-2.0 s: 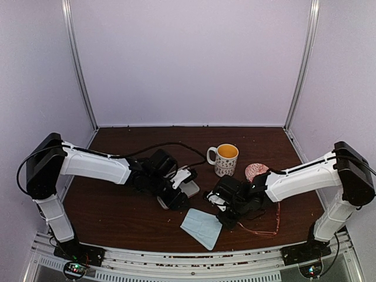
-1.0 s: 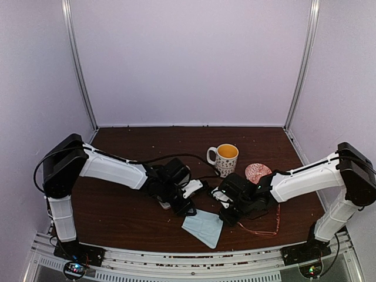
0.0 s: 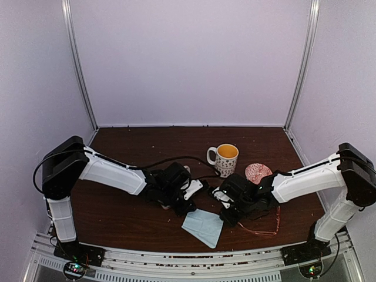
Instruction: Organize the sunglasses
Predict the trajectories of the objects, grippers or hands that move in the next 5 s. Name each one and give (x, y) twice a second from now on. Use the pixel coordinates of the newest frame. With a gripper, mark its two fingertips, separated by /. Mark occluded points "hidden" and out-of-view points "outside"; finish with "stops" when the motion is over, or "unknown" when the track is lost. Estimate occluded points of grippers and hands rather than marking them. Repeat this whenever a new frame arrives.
light blue cleaning cloth: (204, 227) (204, 219) (204, 210) (203, 215) (204, 221) (205, 216) (202, 212) (200, 227) (199, 229) (201, 225) (204, 218)
robot's left gripper: (195, 210)/(195, 210) (192, 205)/(192, 205) (190, 193)/(190, 193) (190, 205)/(190, 205) (187, 206)/(187, 206) (191, 200)/(191, 200) (190, 198)/(190, 198) (186, 214)/(186, 214) (184, 215)/(184, 215) (184, 209)/(184, 209) (187, 203)/(187, 203)
robot's right gripper: (221, 218)/(221, 218) (222, 208)/(222, 208) (225, 200)/(225, 200) (224, 211)/(224, 211) (225, 211)/(225, 211) (226, 204)/(226, 204) (223, 203)/(223, 203) (223, 223)/(223, 223) (222, 225)/(222, 225) (223, 216)/(223, 216) (223, 207)/(223, 207)

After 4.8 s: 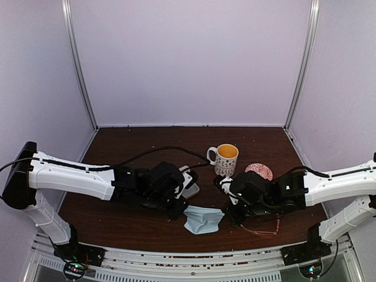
robot's left gripper: (186, 206)/(186, 206) (188, 200)/(188, 200) (192, 197)/(192, 197) (195, 195)/(195, 195) (194, 201)/(194, 201) (192, 206)/(192, 206) (190, 209)/(190, 209) (190, 213)/(190, 213) stops
robot's right gripper: (223, 210)/(223, 210) (223, 203)/(223, 203) (225, 202)/(225, 202) (226, 201)/(226, 201) (225, 203)/(225, 203) (223, 211)/(223, 211) (220, 216)/(220, 216) (221, 217)/(221, 217) (220, 219)/(220, 219) (220, 220)/(220, 220) (220, 222)/(220, 222)

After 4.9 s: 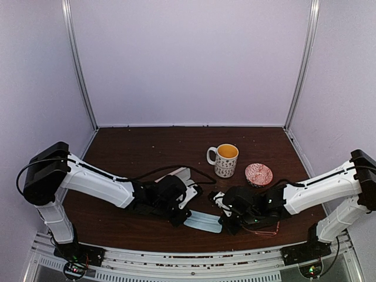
robot's left gripper: (190, 214)/(190, 214) (190, 216)/(190, 216) (187, 217)/(189, 219) (186, 214)/(190, 219) (186, 212)/(191, 219) (187, 207)/(193, 214) (187, 210)/(192, 216) (189, 210)/(192, 215) stops
robot's right gripper: (220, 222)/(220, 222) (220, 223)/(220, 223) (219, 227)/(220, 226) (219, 233)/(221, 230) (222, 221)/(227, 218) (220, 218)/(226, 215) (218, 218)/(223, 216) (219, 219)/(224, 216) (219, 219)/(223, 217) (221, 219)/(222, 218) (221, 217)/(221, 217)

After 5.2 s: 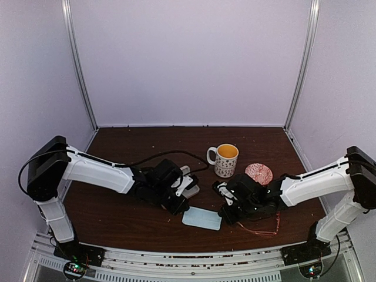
light blue cleaning cloth: (202, 218) (196, 203) (188, 197) (184, 195) (182, 194) (181, 193) stops
robot's left gripper: (188, 209)/(188, 209) (182, 199)/(182, 199) (173, 196)/(173, 196) (167, 195)/(167, 195) (163, 193)/(163, 193) (162, 195)/(162, 195) (163, 195)/(163, 195) (164, 194)/(164, 194) (163, 194)/(164, 194) (162, 193)/(164, 194) (160, 193)/(164, 195)
robot's right gripper: (219, 214)/(219, 214) (208, 195)/(208, 195) (198, 187)/(198, 187) (193, 182)/(193, 182) (189, 179)/(189, 179) stops

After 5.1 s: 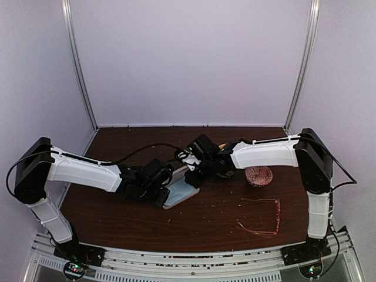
light blue cleaning cloth: (179, 192) (179, 192) (179, 192) (179, 192) (179, 192) (174, 195) stops
robot's left gripper: (160, 193)/(164, 195) (161, 192)/(167, 196) (163, 197)/(169, 201) (163, 197)/(170, 201) (162, 199)/(168, 203) (155, 200)/(162, 205) (152, 196)/(161, 203) (153, 194)/(164, 202) (155, 194)/(166, 202) (156, 192)/(167, 200) (155, 191)/(167, 199)
robot's right gripper: (187, 181)/(190, 179) (190, 184)/(193, 182) (194, 184)/(198, 181) (202, 186)/(207, 183) (206, 186)/(211, 184) (208, 190)/(213, 187) (222, 188)/(230, 184) (251, 193)/(266, 188) (242, 216)/(258, 209) (234, 229)/(244, 222) (236, 230)/(240, 226)

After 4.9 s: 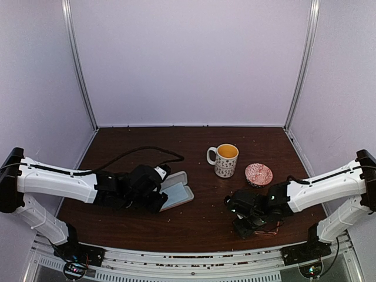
red-framed sunglasses: (266, 217) (262, 219) (245, 224) (224, 223) (224, 223) (224, 223) (224, 223) (224, 223) (222, 220) (218, 203) (214, 192)
robot's left gripper: (155, 191)/(167, 199) (155, 191)/(167, 199) (155, 190)/(166, 198) (148, 188)/(161, 196) (144, 187)/(161, 197) (144, 187)/(162, 197) (144, 188)/(162, 198) (144, 188)/(162, 198) (145, 189)/(162, 199) (154, 183)/(172, 193) (174, 174)/(191, 184)
robot's right gripper: (235, 230)/(242, 225) (234, 227)/(235, 225) (218, 221)/(218, 221) (193, 216)/(196, 216) (190, 216)/(202, 211) (215, 198)/(226, 193) (224, 204)/(232, 198) (232, 211)/(237, 206) (235, 207)/(236, 206) (237, 190)/(237, 190) (232, 178)/(232, 178)

